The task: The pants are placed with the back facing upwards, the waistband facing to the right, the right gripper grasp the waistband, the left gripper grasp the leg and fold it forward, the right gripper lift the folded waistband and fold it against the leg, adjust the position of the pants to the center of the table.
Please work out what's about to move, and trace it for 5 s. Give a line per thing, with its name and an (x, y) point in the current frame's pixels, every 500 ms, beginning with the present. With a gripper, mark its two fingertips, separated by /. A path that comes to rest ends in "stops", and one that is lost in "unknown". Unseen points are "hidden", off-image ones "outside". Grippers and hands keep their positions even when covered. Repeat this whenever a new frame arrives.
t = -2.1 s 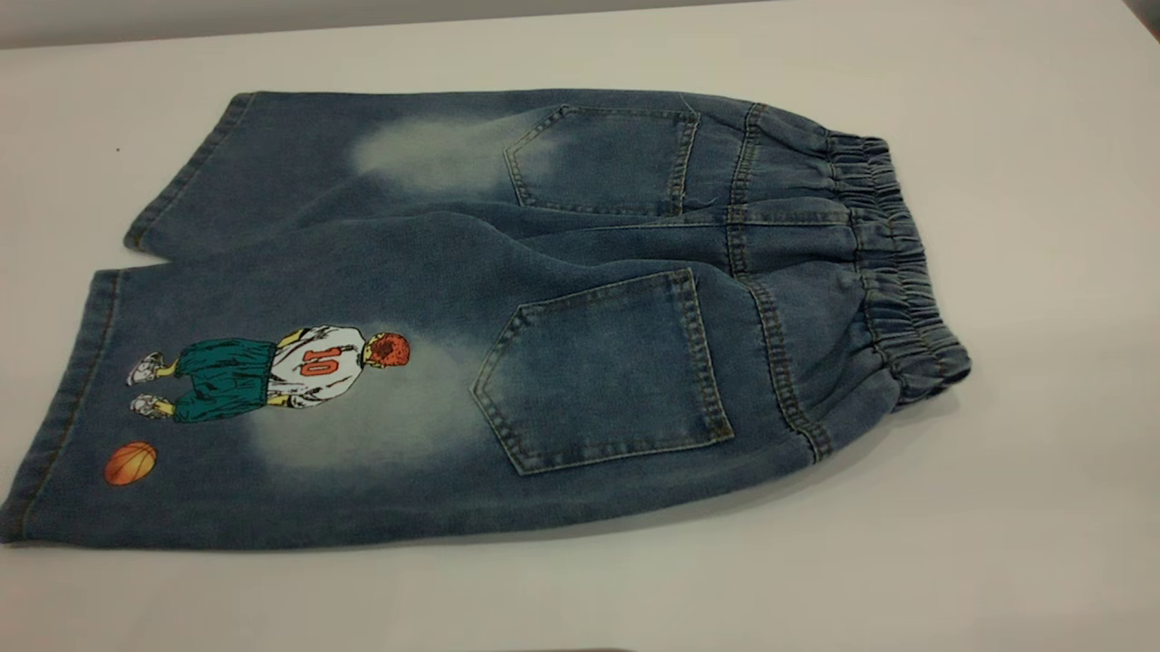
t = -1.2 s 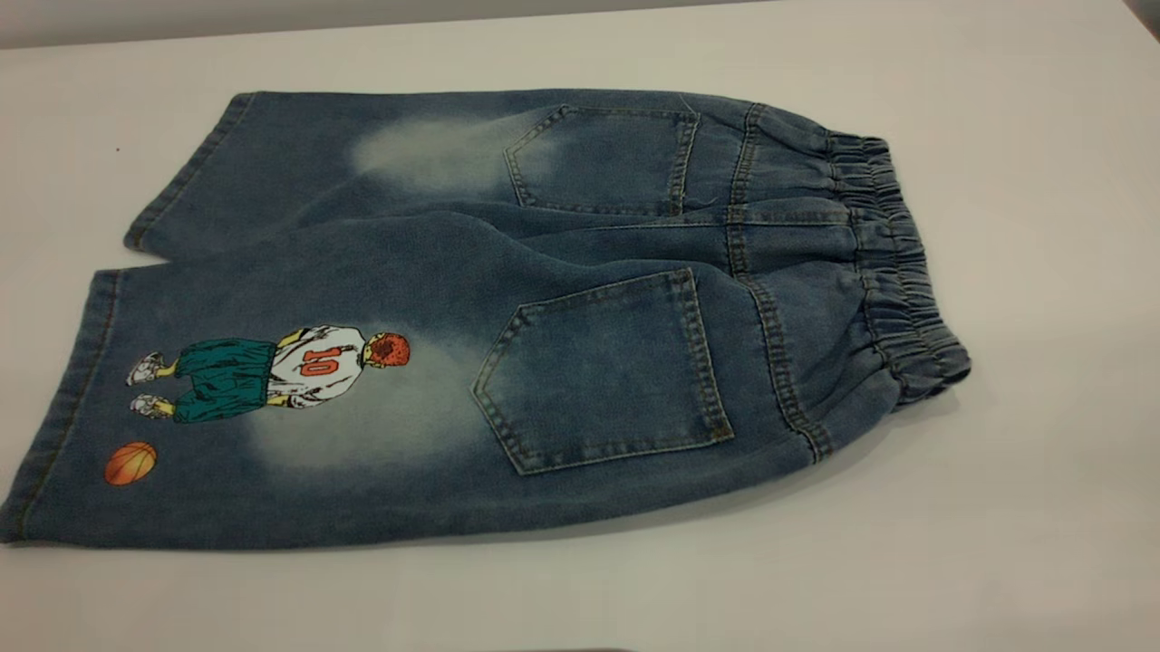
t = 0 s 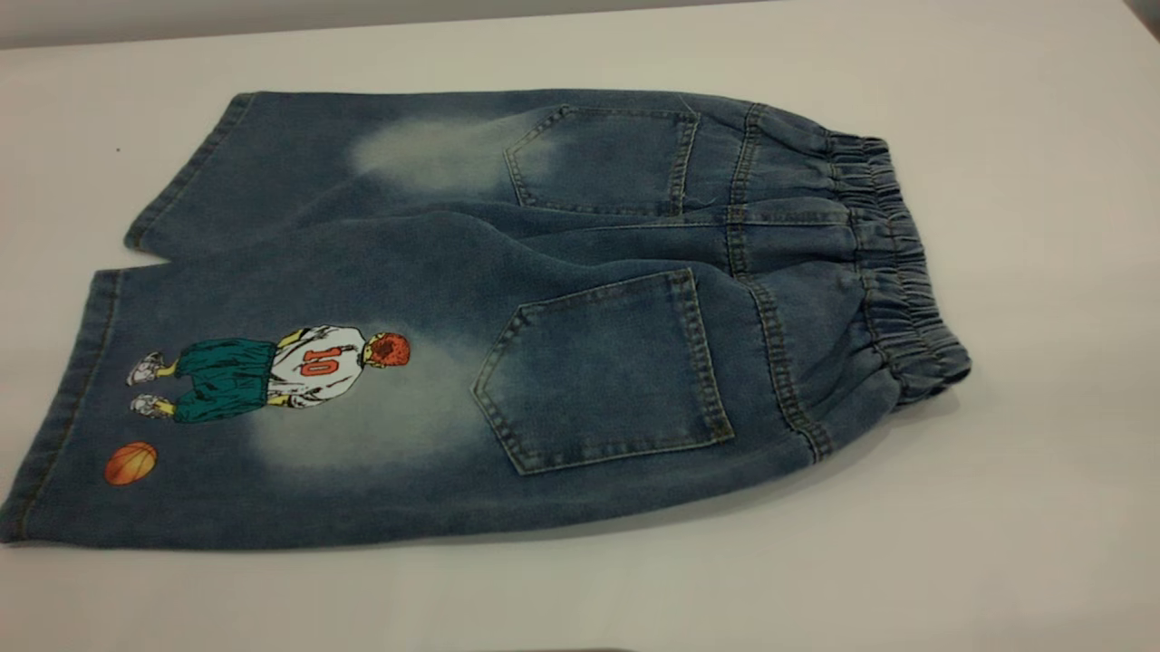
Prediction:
robot's left gripper: outside outside outside (138, 30)/(205, 32) (150, 30)/(217, 33) (147, 24)/(215, 28) (135, 23)/(204, 32) (31, 202)/(102, 238) (64, 377)/(112, 425) (79, 455)/(119, 515) (111, 459)/(126, 482)
robot's right gripper: outside outside (988, 265)/(1081, 320) (932, 316)/(990, 390) (903, 309)/(954, 376) (873, 288)/(914, 357) (890, 325)/(900, 342) (900, 280)/(901, 285) (916, 272)/(918, 276) (916, 269)/(917, 273) (912, 257)/(913, 262)

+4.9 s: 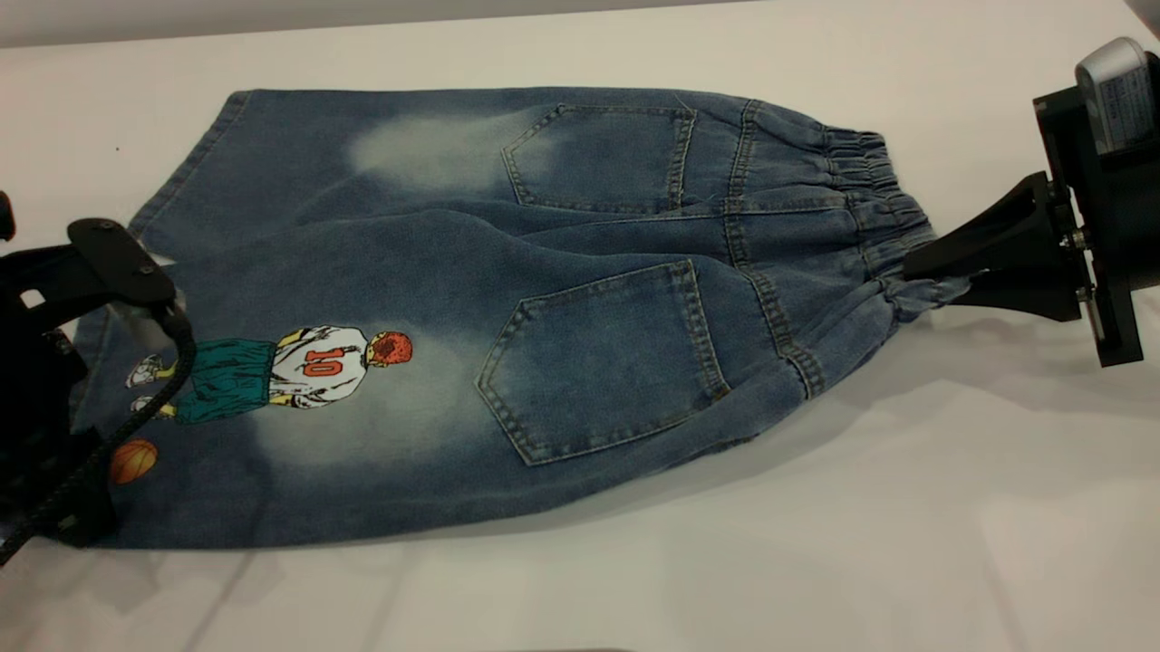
blue denim pants: (480, 302) (482, 295) (505, 276) (532, 255) (557, 233) (580, 213) (580, 205) (580, 208) (580, 208) (579, 207) (567, 197)
robot's left gripper: (98, 459)/(126, 501) (119, 465)/(120, 467) (66, 322)/(69, 325) (7, 252)/(10, 255) (126, 45)/(129, 47) (257, 50)/(259, 51) (296, 35)/(308, 39) (290, 53)/(349, 59) (292, 69)/(351, 75) (294, 86)/(353, 92) (337, 98)/(395, 107)
robot's right gripper: (913, 260)/(914, 265) (909, 242)/(910, 247) (945, 205)/(947, 211) (979, 214)/(981, 220) (999, 139)/(1001, 145) (996, 168)/(997, 174) (988, 145)/(990, 159) (958, 24)/(958, 123) (865, 233)/(909, 316) (886, 194)/(925, 279) (910, 246)/(925, 275)

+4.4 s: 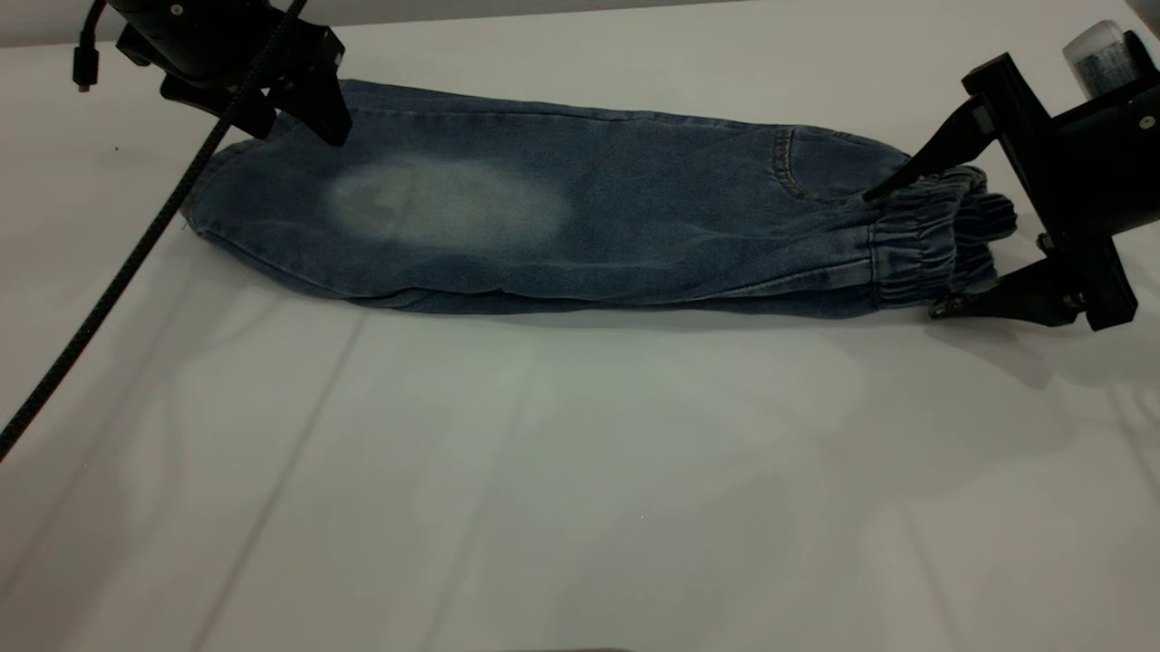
blue denim pants: (580, 208) (569, 198) (557, 189) (589, 194) (649, 208) (655, 208) (662, 208) (621, 224) (581, 241) (554, 258) (528, 267)
robot's left gripper: (294, 86)/(353, 92) (322, 96)/(380, 103) (523, 115)/(578, 133) (683, 225)/(739, 257) (656, 178)/(714, 206) (640, 241)/(694, 271) (514, 58)/(571, 75) outside outside outside outside
robot's right gripper: (884, 197)/(924, 282) (906, 239)/(926, 280) (884, 196)/(888, 204) outside outside outside outside outside (499, 108)/(509, 110) (452, 123)/(524, 141) (397, 159)/(473, 159)

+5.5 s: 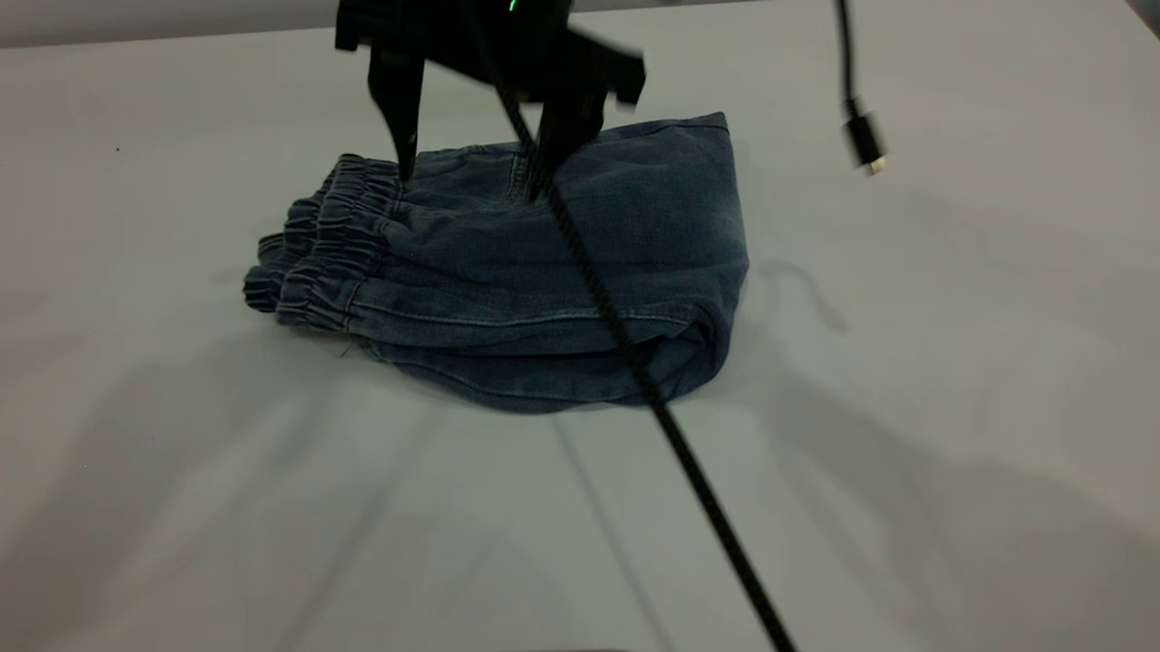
blue denim pants: (526, 268) (542, 272) (558, 275) stops
robot's right gripper: (443, 144)/(525, 162) (478, 259)/(542, 278) (531, 297)/(596, 306) (507, 151)/(581, 150) outside outside outside outside outside outside/(896, 30) outside

